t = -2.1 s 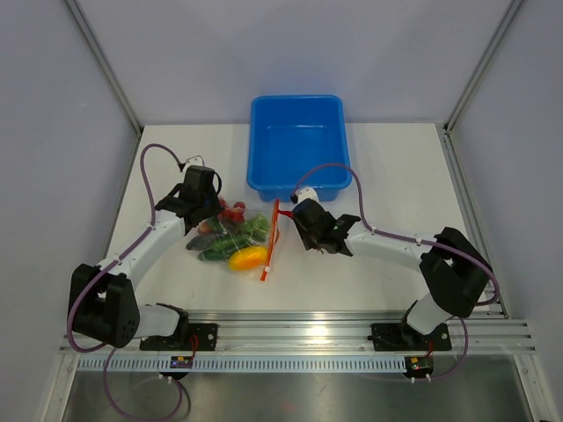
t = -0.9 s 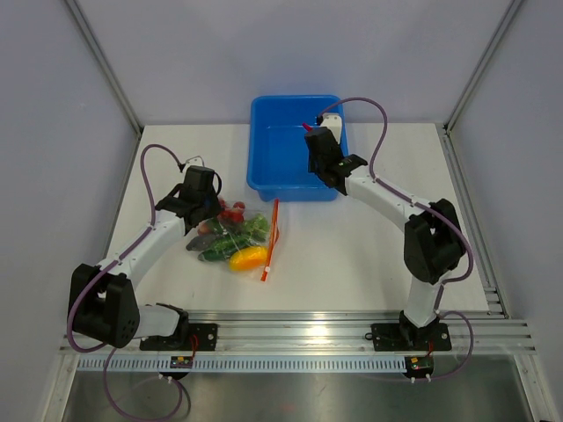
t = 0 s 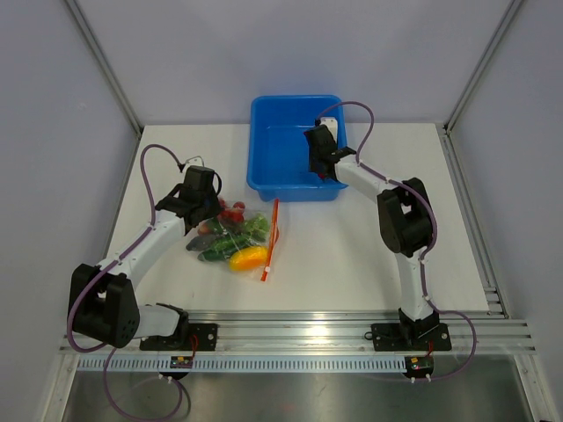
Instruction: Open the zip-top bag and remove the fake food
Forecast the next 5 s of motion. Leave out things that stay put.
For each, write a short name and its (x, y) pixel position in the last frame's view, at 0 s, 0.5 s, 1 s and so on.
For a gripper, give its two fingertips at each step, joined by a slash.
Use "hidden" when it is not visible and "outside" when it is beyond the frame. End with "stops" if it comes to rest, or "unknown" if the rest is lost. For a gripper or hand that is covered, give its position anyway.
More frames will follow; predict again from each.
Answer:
clear zip-top bag with orange zipper: (238, 238) (238, 238) (238, 238) (238, 238) (238, 238) (234, 240) (228, 242) stops
yellow-orange mango: (248, 258) (248, 258) (248, 258) (248, 258) (248, 258) (242, 262) (233, 266) stops
light green grape bunch: (256, 228) (256, 228) (256, 228) (256, 228) (256, 228) (252, 232) (246, 238) stops
robot's left gripper: (215, 208)/(215, 208) (215, 208)/(215, 208) (215, 208)/(215, 208) (215, 208)/(215, 208) (215, 208)/(215, 208) (215, 208)/(215, 208) (215, 210)/(215, 210) (207, 213)/(221, 207) (200, 227)/(220, 217) (214, 246)/(230, 236) (221, 247)/(228, 242)
robot's right gripper: (317, 166)/(327, 165) (309, 158)/(335, 158) (310, 169)/(333, 167) (287, 223)/(303, 216) (273, 235)/(288, 224) (258, 250)/(269, 235) (249, 265)/(258, 247) (247, 270)/(255, 251) (247, 270)/(255, 250) (244, 267)/(252, 247) (242, 269)/(249, 248)

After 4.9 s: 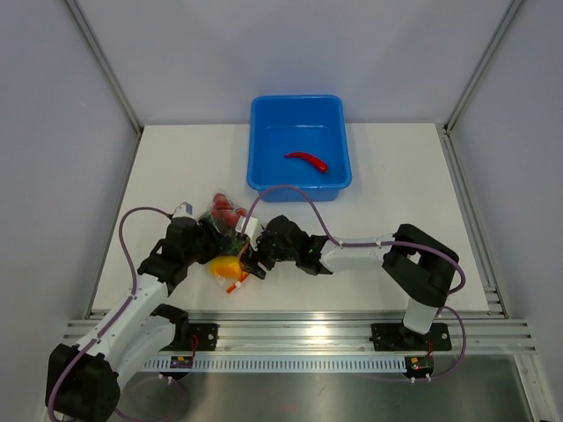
clear zip-top bag with orange zipper: (228, 241) (229, 241) (229, 240) (230, 238) (231, 236) (231, 236) (231, 236) (234, 233) (236, 231) stops
yellow-orange mango: (229, 267) (228, 267) (228, 267) (228, 266) (227, 265) (228, 265) (231, 265) (233, 264) (234, 263) stops
light green grape bunch: (244, 239) (245, 238) (245, 237) (246, 236) (246, 234) (247, 234) (248, 234) (250, 232) stops
robot's left gripper: (220, 247)/(230, 241) (224, 250)/(224, 250) (225, 250)/(225, 250) (227, 247)/(227, 247) (227, 245)/(227, 245) (218, 249)/(226, 243) (213, 255)/(222, 248) (222, 250)/(223, 249) (222, 250)/(222, 250) (223, 250)/(223, 250) (227, 247)/(227, 247)
robot's right gripper: (243, 269)/(250, 248) (238, 278)/(244, 256) (236, 279)/(242, 255) (235, 276)/(241, 255) (237, 272)/(241, 256) (241, 276)/(248, 253) (245, 278)/(251, 254) (245, 278)/(251, 252) (246, 270)/(254, 244) (244, 268)/(254, 243) (243, 266)/(253, 241)

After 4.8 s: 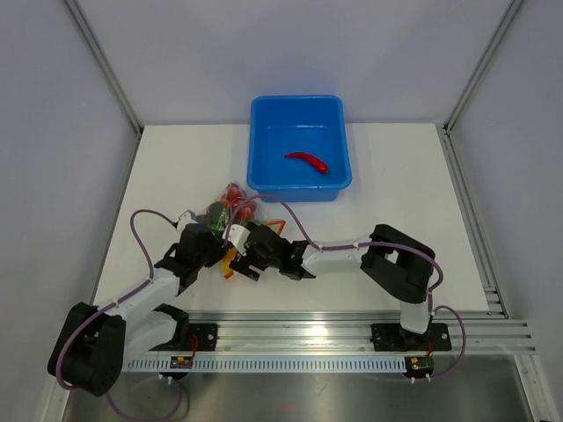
yellow-orange mango: (237, 259) (237, 259) (237, 260) (237, 262) (236, 259) (234, 257) (234, 255) (236, 252) (238, 249) (240, 245) (244, 243)
robot's right gripper: (243, 266)/(253, 241) (242, 267)/(253, 241) (246, 265)/(253, 243) (250, 269)/(257, 249) (254, 266)/(259, 250) (258, 260)/(263, 249) (252, 269)/(258, 247) (240, 270)/(242, 243) (239, 264)/(240, 238) (239, 259)/(241, 239) (242, 252)/(249, 232)

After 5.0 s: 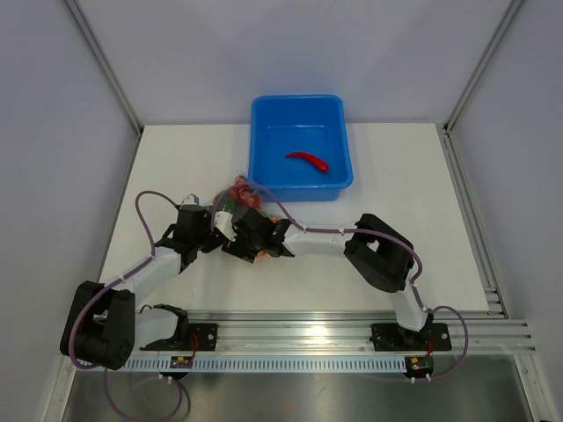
yellow-orange mango: (244, 243) (251, 244) (253, 244) (250, 243) (257, 238) (269, 223) (289, 186) (299, 166) (300, 171) (299, 181) (299, 182)
robot's left gripper: (226, 237)/(226, 237) (226, 239)/(226, 239) (225, 241)/(225, 241) (224, 241)/(224, 241) (222, 242)/(222, 242) (219, 241)/(219, 241) (217, 238)/(217, 238) (217, 240)/(217, 240) (216, 242)/(218, 241) (212, 245)/(220, 239) (211, 245)/(224, 238)
robot's right gripper: (242, 252)/(248, 233) (250, 255)/(264, 231) (253, 255)/(267, 231) (258, 256)/(266, 238) (262, 255)/(271, 237) (271, 241)/(283, 225) (287, 205)/(304, 193) (296, 177)/(314, 168) (297, 174)/(315, 166) (294, 175)/(318, 165) (283, 177)/(309, 173)

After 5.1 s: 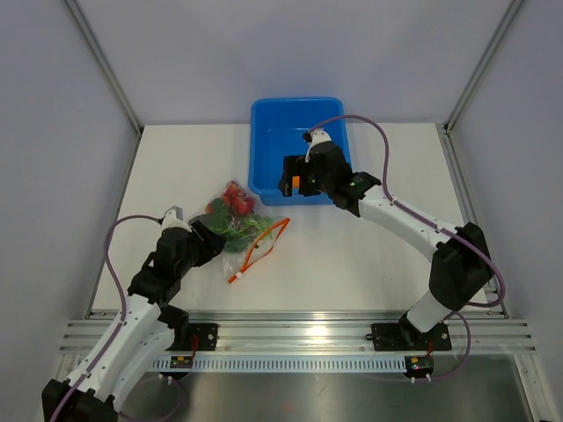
clear zip-top bag with orange zipper: (238, 230) (238, 230) (238, 230) (238, 230) (238, 230) (238, 230) (237, 230) (236, 229) (229, 223) stops
robot's left gripper: (212, 246)/(224, 239) (215, 263)/(226, 254) (202, 236)/(221, 222) (197, 224)/(216, 207) (199, 214)/(211, 196) (208, 215)/(214, 205) (212, 210)/(212, 210) (192, 214)/(196, 207) (185, 212)/(189, 205) (205, 212)/(216, 203) (204, 211)/(218, 202)
robot's right gripper: (280, 186)/(306, 182) (263, 222)/(289, 221) (255, 230)/(280, 229) (252, 235)/(276, 236) (255, 236)/(276, 237) (254, 236)/(273, 235) (257, 234)/(268, 233) (252, 228)/(258, 227) (234, 218)/(243, 217) (244, 216)/(268, 209) (262, 233)/(275, 225)

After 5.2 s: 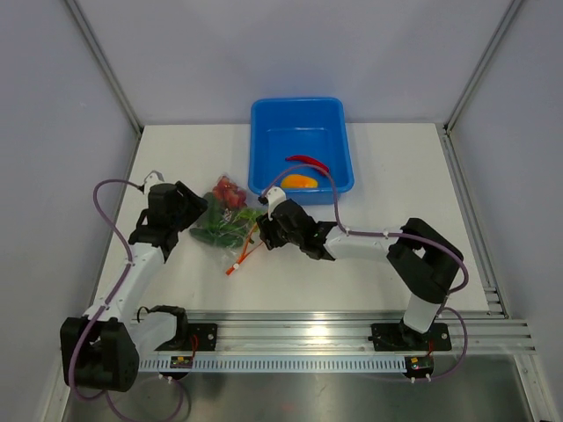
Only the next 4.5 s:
light green grape bunch: (252, 221) (249, 222) (247, 222) (245, 222) (244, 222) (243, 223) (237, 233) (249, 240) (264, 245) (273, 221)
robot's left gripper: (192, 213)/(204, 201) (185, 224)/(195, 209) (190, 227)/(199, 215) (190, 227)/(199, 216) (190, 227)/(199, 216) (190, 228)/(199, 216) (185, 229)/(195, 217) stops
robot's right gripper: (261, 236)/(273, 228) (250, 234)/(261, 224) (256, 227)/(265, 219) (255, 227)/(263, 220) (258, 225)/(262, 221) (263, 222)/(263, 222) (255, 233)/(255, 233) (264, 238)/(264, 238) (275, 242)/(275, 242) (284, 217)/(284, 217)

